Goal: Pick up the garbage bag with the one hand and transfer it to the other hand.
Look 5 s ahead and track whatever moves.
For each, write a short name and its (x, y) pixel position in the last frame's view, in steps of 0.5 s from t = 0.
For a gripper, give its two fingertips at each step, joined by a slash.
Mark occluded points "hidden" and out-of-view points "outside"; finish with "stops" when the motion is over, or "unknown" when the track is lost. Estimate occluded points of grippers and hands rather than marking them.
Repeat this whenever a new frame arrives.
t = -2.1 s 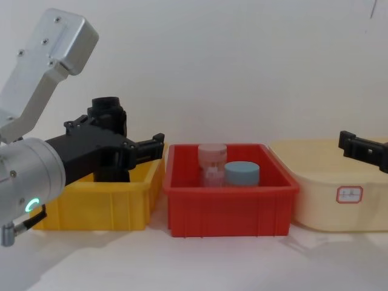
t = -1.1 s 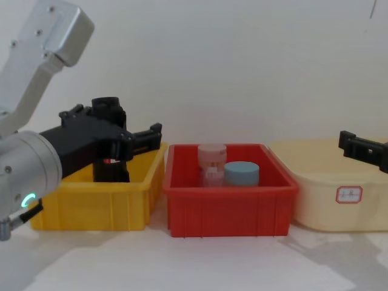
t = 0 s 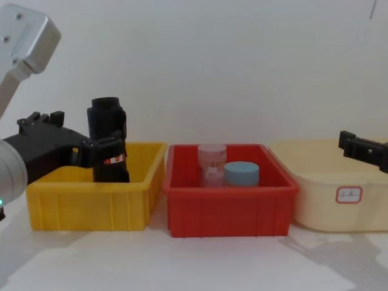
black garbage bag roll: (110, 163) (110, 163) (110, 163) (110, 163) (111, 162) (123, 135) (142, 91) (174, 56) (229, 44) (269, 47) (282, 56)
robot's left gripper: (65, 114)/(119, 135) (58, 120)/(111, 137) (71, 121)/(122, 136) (87, 127)/(135, 138) (95, 127)/(130, 133) (104, 108)/(125, 111) (123, 52)/(141, 54) (166, 13)/(185, 14) outside outside (301, 19)/(319, 19)

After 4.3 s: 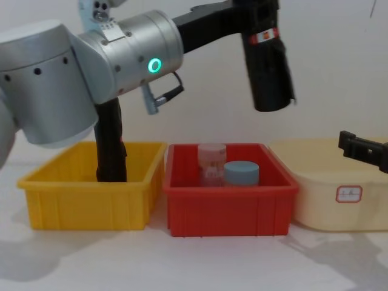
black garbage bag roll: (263, 43) (277, 52) (291, 62) (304, 71) (305, 72) (304, 72) (303, 73) (302, 73) (304, 69) (319, 61) (359, 75)
robot's left gripper: outside (298, 11)/(317, 11) (302, 26)/(320, 27) (302, 31)/(320, 32) (303, 32)/(321, 33) (303, 32)/(321, 34) (303, 32)/(321, 34) (303, 32)/(321, 34) (303, 32)/(321, 33) (293, 32)/(333, 35) (289, 32)/(337, 35)
robot's right gripper: (341, 141)/outside (341, 141)/outside (341, 141)/outside (323, 128)/(377, 115) (297, 122)/(348, 107) (280, 118)/(329, 104) (267, 110)/(313, 96) (265, 107)/(301, 97) (273, 101)/(299, 95) (284, 91)/(310, 86) (330, 93)/(356, 92)

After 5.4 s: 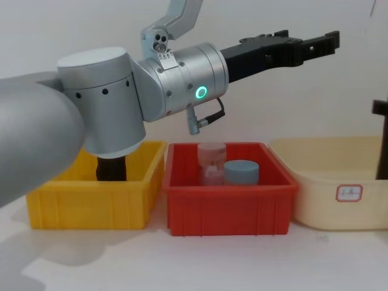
black garbage bag roll: (387, 136) (387, 185) hidden hidden hidden hidden hidden hidden hidden hidden hidden
robot's left gripper: (289, 32)/(337, 35) (276, 28)/(325, 32) (228, 22)/(278, 26) (176, 23)/(227, 28) (158, 24)/(209, 30) (153, 24)/(204, 31) stops
robot's right gripper: (375, 107)/outside outside outside (338, 41)/(385, 27) (277, 68)/(323, 55) (222, 112)/(264, 101) (192, 157)/(232, 142) (197, 165)/(236, 151) (213, 158)/(250, 146) (217, 164)/(254, 151) (217, 166)/(253, 154)

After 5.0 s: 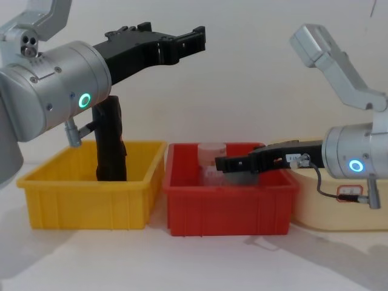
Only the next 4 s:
jar with blue lid: (241, 191) (241, 191) (241, 191) (240, 191) (247, 163) (284, 102) (330, 103) (328, 137) (314, 174)
robot's right gripper: (217, 166)/(253, 154) (216, 171)/(252, 159) (216, 174)/(250, 163) (222, 173)/(245, 164) (228, 144)/(253, 137) (269, 72)/(294, 67) (320, 77)/(346, 73) (334, 122)/(369, 114) (336, 111)/(377, 102)

